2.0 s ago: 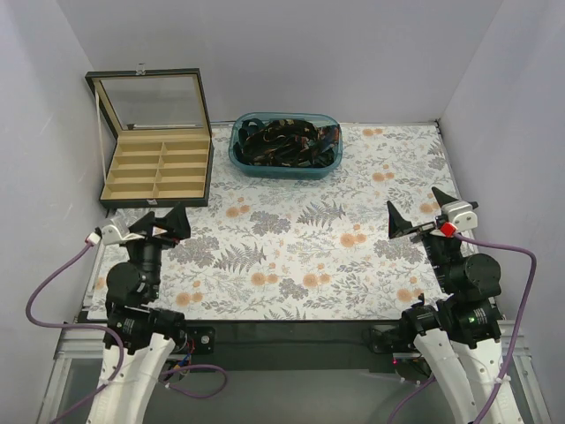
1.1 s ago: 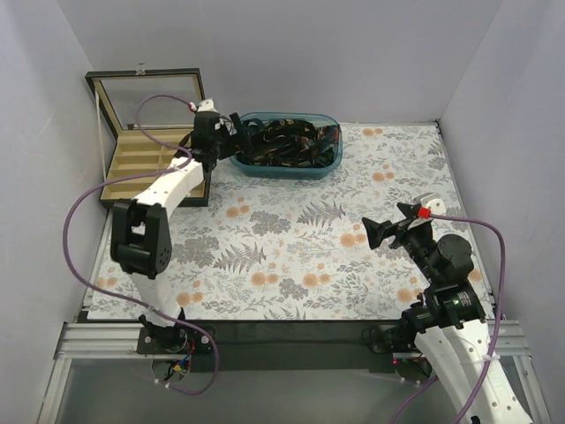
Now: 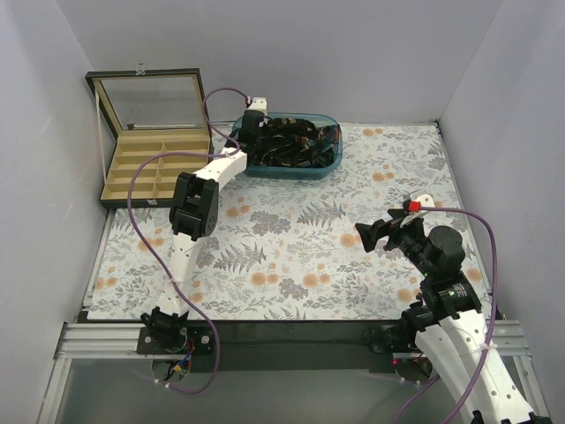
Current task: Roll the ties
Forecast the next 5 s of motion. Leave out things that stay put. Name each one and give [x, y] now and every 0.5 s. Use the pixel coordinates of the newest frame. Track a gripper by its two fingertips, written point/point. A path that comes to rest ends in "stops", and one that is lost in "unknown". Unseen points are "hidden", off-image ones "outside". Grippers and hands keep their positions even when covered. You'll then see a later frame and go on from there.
dark tie with gold pattern: [286, 140] [287, 124] [276, 113] [318, 135] [313, 171] [296, 209] [282, 240] [282, 240] [282, 240] [291, 242] [306, 241]
robot's left gripper: [261, 138]/[264, 138] [259, 99]/[262, 99] [270, 83]/[273, 83] [330, 98]/[334, 100] [301, 142]/[305, 142] [244, 227]/[250, 228] [222, 216]/[251, 218] [216, 236]/[245, 232] [221, 240]/[249, 234] [229, 234]/[245, 231] [277, 194]/[282, 194]
robot's right gripper: [356, 223]/[386, 210] [357, 222]/[387, 209] [358, 216]/[389, 200] [361, 211]/[394, 194] [361, 209]/[394, 193] [345, 228]/[372, 216] [327, 259]/[350, 243] [309, 247]/[329, 227] [304, 252]/[321, 231] [313, 250]/[315, 248] [300, 267]/[302, 266]

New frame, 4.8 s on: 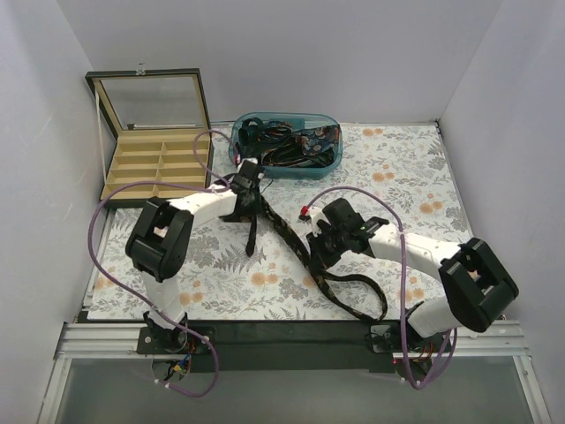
dark tie with gold pattern: [296, 244] [321, 237] [323, 235] [325, 235] [323, 235] [318, 210] [320, 230] [323, 242] stops
robot's left gripper: [250, 210]/[256, 210] [296, 191]/[315, 196] [262, 207]/[293, 207] [288, 260]/[318, 267] [302, 266]/[317, 270] [280, 222]/[283, 223] [275, 216]/[279, 218] [270, 254]/[296, 269] [262, 274]/[292, 286] [265, 281]/[294, 292] [268, 275]/[298, 284]
robot's right gripper: [309, 268]/[310, 268] [299, 264]/[314, 255] [318, 217]/[343, 209] [322, 216]/[344, 203] [332, 214]/[339, 210] [354, 194]/[355, 194] [354, 202]/[358, 203] [356, 207]/[382, 208] [338, 215]/[358, 200] [342, 223]/[349, 212] [346, 224]/[348, 221]

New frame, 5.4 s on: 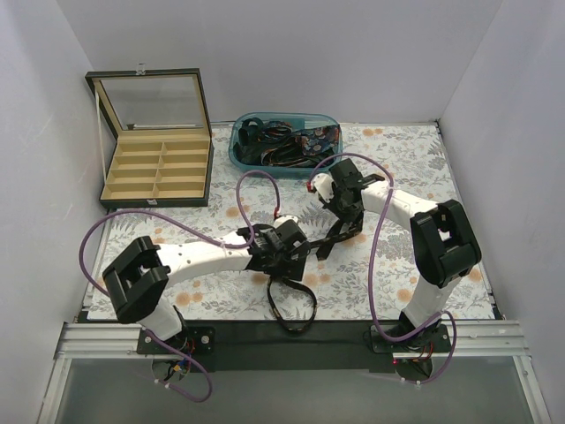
dark tie with gold pattern: [325, 245] [318, 230] [311, 216] [318, 237] [316, 238] [320, 233] [334, 213] [334, 213] [334, 213] [334, 213] [337, 219]
robot's left gripper: [267, 269]/[298, 276] [271, 265]/[277, 267] [250, 213]/[253, 215] [243, 251]/[247, 252] [243, 257]/[247, 259] [245, 255]/[251, 257] [271, 218]/[280, 223] [239, 247]/[270, 249] [232, 272]/[249, 270] [230, 269]/[233, 268] [225, 228]/[228, 227]
robot's right gripper: [344, 220]/[345, 219] [339, 214]/[340, 213] [355, 209]/[357, 210] [356, 224]/[369, 229] [359, 209]/[371, 212] [358, 217]/[366, 220] [386, 200]/[395, 207] [361, 191]/[378, 194] [347, 203]/[364, 203] [370, 207]/[384, 213] [387, 199]/[398, 208]

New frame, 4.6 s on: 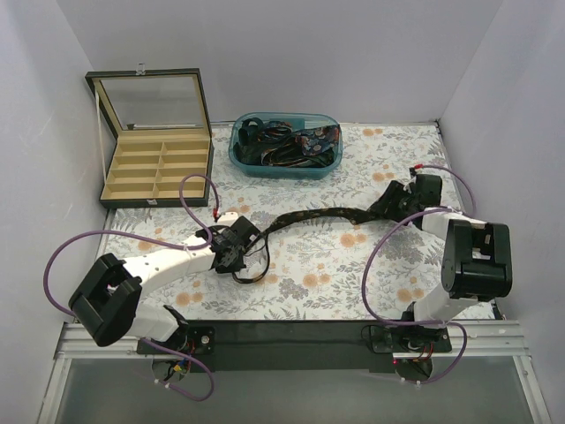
dark tie with gold pattern: [334, 213] [338, 221] [343, 229] [346, 233] [346, 233] [346, 235] [346, 230] stops
robot's left gripper: [229, 267]/[233, 267] [227, 210]/[231, 210] [226, 230]/[229, 230] [223, 259]/[244, 249] [224, 265]/[234, 260] [230, 273]/[234, 271] [235, 253]/[239, 251] [220, 266]/[234, 260] [236, 235]/[267, 239] [289, 228]/[306, 243] [298, 229]/[309, 241]
robot's right gripper: [373, 208]/[386, 214] [393, 195]/[402, 205] [398, 194]/[408, 204] [401, 200]/[415, 212] [367, 204]/[380, 211] [373, 213]/[383, 220] [373, 189]/[382, 197] [379, 200]/[390, 208] [375, 200]/[398, 210] [378, 208]/[401, 218] [377, 211]/[398, 223]

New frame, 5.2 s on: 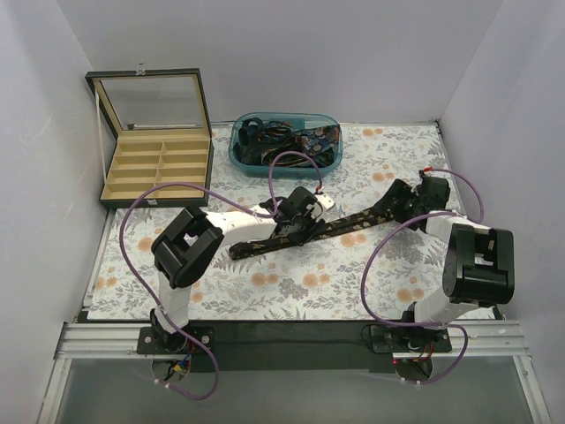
dark tie with gold pattern: [345, 224] [343, 217] [344, 217] [344, 217] [344, 217] [349, 215] [355, 212] [357, 211] [354, 213] [349, 212] [347, 211]
robot's left gripper: [298, 230]/[307, 239] [287, 226]/[302, 237] [254, 229]/[275, 231] [229, 246]/[238, 244] [225, 265]/[231, 263] [224, 269]/[230, 266] [232, 245]/[246, 241] [243, 250]/[250, 248] [239, 259]/[246, 257] [234, 265]/[241, 263] [223, 267]/[248, 260]
robot's right gripper: [375, 206]/[395, 218] [374, 194]/[393, 205] [343, 194]/[364, 198] [307, 219]/[324, 218] [309, 228]/[323, 227] [328, 220]/[341, 222] [341, 211]/[358, 213] [361, 207]/[377, 213] [371, 203]/[388, 211] [369, 195]/[384, 203] [367, 195]/[384, 201]

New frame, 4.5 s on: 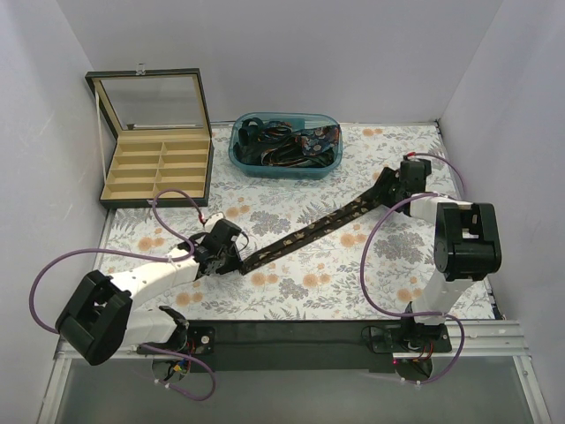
robot's left gripper: [234, 266]/[241, 263] [223, 265]/[249, 258] [270, 225]/[296, 232] [302, 213]/[322, 227] [311, 218]/[327, 232] [317, 221]/[327, 230] [318, 222]/[326, 229] [319, 223]/[329, 232] [317, 230]/[327, 238] [300, 224]/[317, 230] [252, 251]/[258, 251]
robot's right gripper: [369, 194]/[384, 202] [368, 196]/[384, 202] [366, 198]/[392, 207] [363, 212]/[388, 221] [362, 213]/[386, 222] [362, 213]/[386, 222] [362, 213]/[386, 222] [361, 213]/[386, 222] [361, 213]/[385, 222] [342, 221]/[365, 225] [320, 224]/[332, 224]

